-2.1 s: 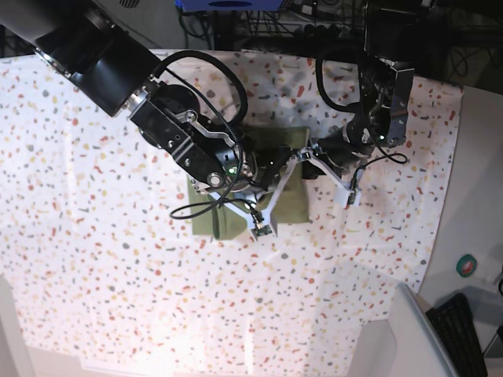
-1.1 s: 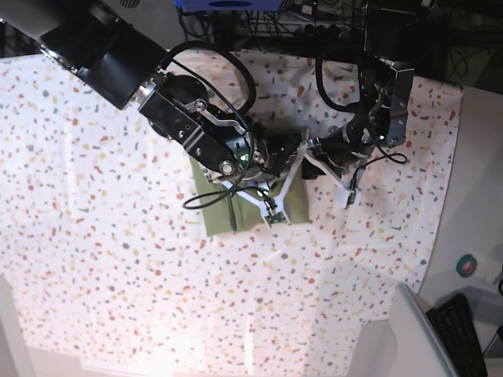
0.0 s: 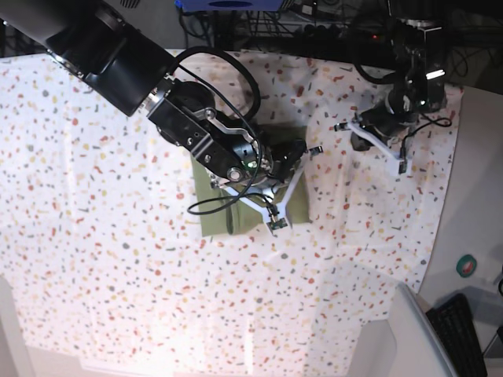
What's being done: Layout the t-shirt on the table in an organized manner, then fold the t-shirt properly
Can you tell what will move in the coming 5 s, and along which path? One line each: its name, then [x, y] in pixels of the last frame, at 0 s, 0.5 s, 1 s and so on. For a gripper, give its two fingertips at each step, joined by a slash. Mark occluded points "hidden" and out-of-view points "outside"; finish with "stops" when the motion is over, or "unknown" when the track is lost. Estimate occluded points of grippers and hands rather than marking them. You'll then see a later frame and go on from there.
robot's left gripper: [356, 148]/[356, 148] [411, 118]/[411, 118] [411, 120]/[411, 120] [420, 120]/[420, 120] [421, 117]/[420, 117] [424, 120]/[424, 120] [422, 120]/[422, 120] [390, 134]/[390, 134] [341, 168]/[300, 173] [311, 168]/[274, 178] [318, 171]/[281, 182]
robot's right gripper: [283, 183]/[275, 185] [296, 190]/[272, 196] [340, 206]/[315, 219] [210, 203]/[210, 203] [266, 224]/[266, 224] [277, 254]/[277, 254] [288, 198]/[287, 198] [277, 222]/[277, 222] [148, 197]/[148, 197] [152, 190]/[152, 190] [166, 175]/[165, 175]

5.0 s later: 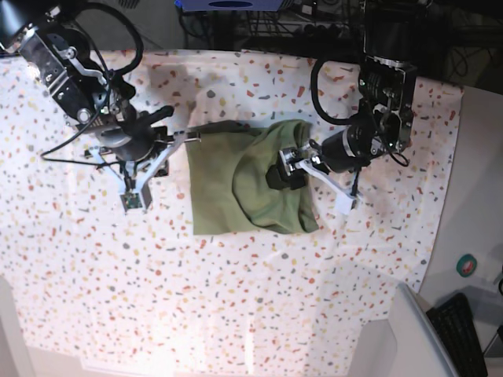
green t-shirt: [249, 177] [249, 177] [251, 178] [252, 178] [254, 178] [257, 178] [258, 178] [258, 178] [256, 176] [271, 169] [248, 153]
robot's left gripper: [314, 172]/[277, 183] [418, 165]/[386, 184] [436, 143]/[433, 146] [324, 167]/[324, 167] [277, 154]/[277, 154] [334, 194]/[334, 194] [373, 170]/[373, 170] [328, 184]/[292, 198] [304, 177]/[293, 181] [295, 189]/[293, 185] [226, 185]/[225, 181]
robot's right gripper: [162, 178]/[162, 178] [219, 160]/[219, 160] [246, 161]/[245, 161] [218, 160]/[218, 160] [211, 159]/[211, 159] [243, 132]/[243, 132] [256, 141]/[256, 141] [183, 178]/[183, 178] [178, 173]/[178, 173] [119, 193]/[119, 193] [105, 186]/[105, 186]

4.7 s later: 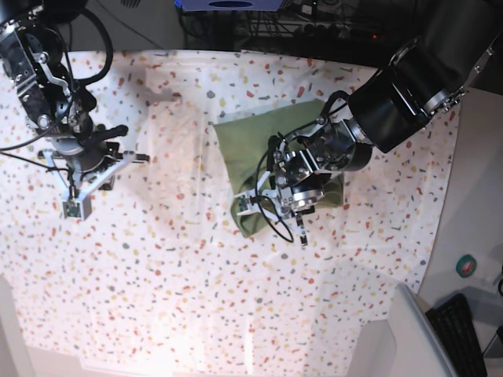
green t-shirt: [280, 165] [227, 145] [224, 144] [221, 143] [219, 142] [219, 142] [219, 142] [219, 142] [219, 143] [210, 144] [208, 145]
robot's left gripper: [284, 196]/[283, 192] [228, 186]/[228, 182] [217, 187]/[216, 182] [221, 259]/[203, 220] [374, 177]/[374, 177] [422, 100]/[421, 100] [422, 102]/[421, 102] [358, 103]/[358, 103] [279, 112]/[279, 112] [274, 106]/[274, 106] [321, 108]/[321, 108]
robot's right gripper: [107, 192]/[107, 192] [105, 187]/[105, 187] [106, 185]/[106, 185] [107, 181]/[107, 181] [217, 190]/[217, 190] [290, 173]/[278, 178] [279, 184]/[264, 191] [279, 189]/[278, 190] [246, 204]/[245, 204] [238, 213]/[237, 213] [163, 228]/[162, 228]

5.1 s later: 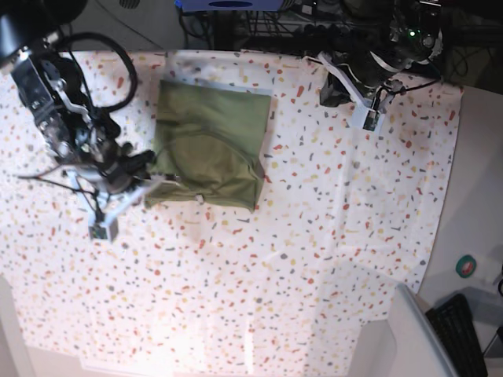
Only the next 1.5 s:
robot's left gripper: [325, 101]/[325, 101] [295, 8]/[294, 8] outside outside
robot's right gripper: [132, 206]/[131, 205] [73, 61]/[72, 61] outside [112, 6]/[112, 6]

